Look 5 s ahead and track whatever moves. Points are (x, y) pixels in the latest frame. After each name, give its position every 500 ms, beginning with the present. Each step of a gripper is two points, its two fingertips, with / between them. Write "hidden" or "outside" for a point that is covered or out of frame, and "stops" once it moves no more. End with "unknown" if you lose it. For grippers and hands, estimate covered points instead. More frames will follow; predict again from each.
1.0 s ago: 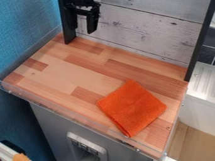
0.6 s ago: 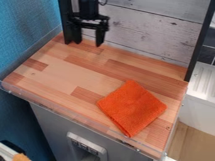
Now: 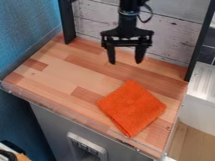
orange folded cloth: (132, 108) (132, 108) (132, 108) (132, 108) (132, 108) (130, 105) (129, 103) (128, 101) (127, 101) stops
robot gripper: (113, 64)/(138, 63) (132, 79)/(157, 75) (135, 89)/(160, 83) (140, 98)/(155, 95) (147, 108)/(152, 107) (143, 109)/(148, 109) (139, 111)/(144, 111) (134, 108)/(139, 109) (123, 88)/(134, 92) (111, 69)/(129, 74) (104, 57)/(126, 64)

